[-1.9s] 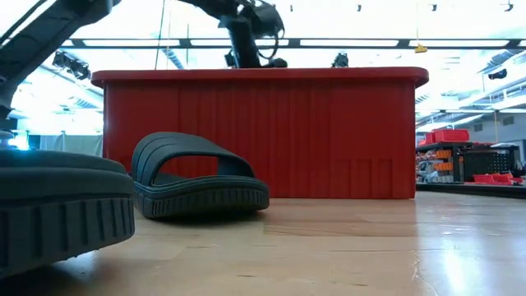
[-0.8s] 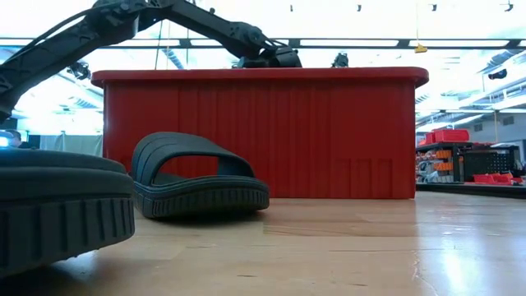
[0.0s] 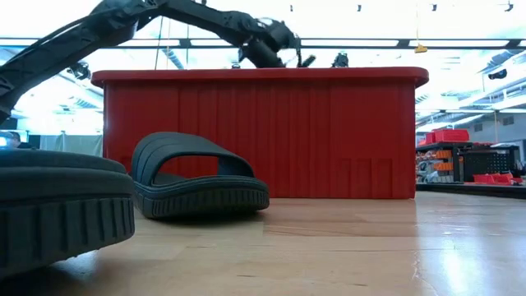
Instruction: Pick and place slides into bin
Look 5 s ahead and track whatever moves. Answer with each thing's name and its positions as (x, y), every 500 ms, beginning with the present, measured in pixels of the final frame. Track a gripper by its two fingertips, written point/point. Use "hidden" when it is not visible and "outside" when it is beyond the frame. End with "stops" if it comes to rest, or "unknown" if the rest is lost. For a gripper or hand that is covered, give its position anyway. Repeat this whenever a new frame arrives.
black slide sandal: (49, 207) (49, 207) (49, 207) (49, 207) (49, 207) (49, 203) (49, 202) (43, 176) (36, 156) (35, 197) (35, 219)

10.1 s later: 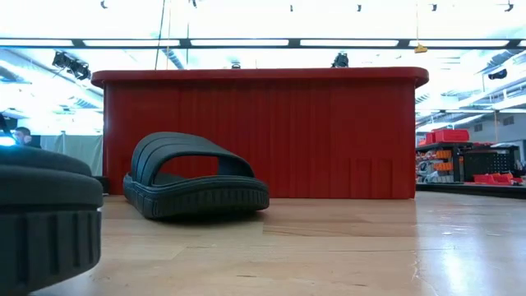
black slide sandal: (35, 218) (33, 233) (82, 184) (164, 93) (247, 2) (205, 70) hidden hidden hidden hidden hidden
black robot gripper: outside outside outside outside outside (197, 86)/(205, 85) (187, 111)/(196, 109) (196, 113)/(204, 112) (200, 111)/(208, 109) (196, 130)/(204, 128) (192, 132)/(206, 129)

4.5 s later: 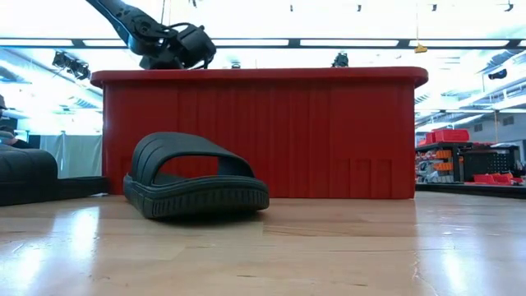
black slide sandal: (194, 178) (194, 178) (194, 178) (194, 178) (194, 178) (194, 179) (194, 179) (195, 180) (200, 162) (215, 116) (229, 69)
black robot gripper: (196, 130)/(204, 128) (192, 132)/(206, 129) (189, 135)/(209, 130) (205, 108)/(228, 90) (224, 81)/(247, 51) outside outside outside (196, 152)/(216, 132) (198, 109)/(231, 94) (199, 65)/(245, 55)

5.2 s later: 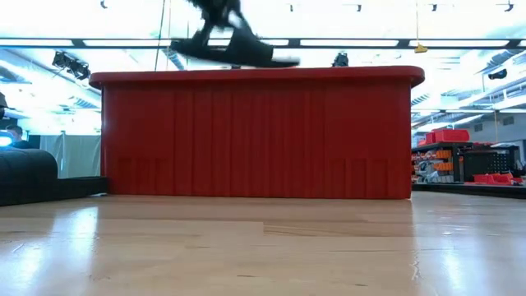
black robot gripper: (200, 48)/(251, 39) (194, 114)/(227, 106) (186, 133)/(223, 122) (184, 124)/(233, 107) outside outside outside outside outside outside outside

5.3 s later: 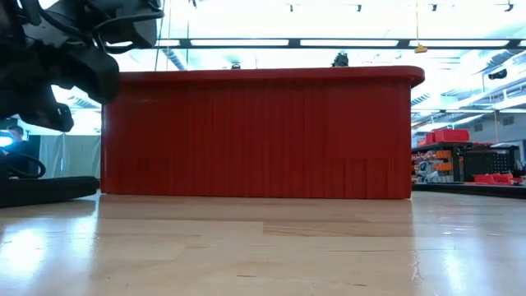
black slide sandal: (26, 186) (26, 185) (22, 186) (19, 164) (90, 41) hidden (300, 51) (301, 69) (298, 93) hidden hidden
black robot gripper: (4, 152)/(21, 144) (2, 168)/(12, 161) (0, 171)/(9, 164) (0, 151)/(8, 145) outside outside (311, 76)/(321, 66) (306, 90)/(316, 82) (289, 113)/(312, 99) (276, 51)/(290, 40) outside

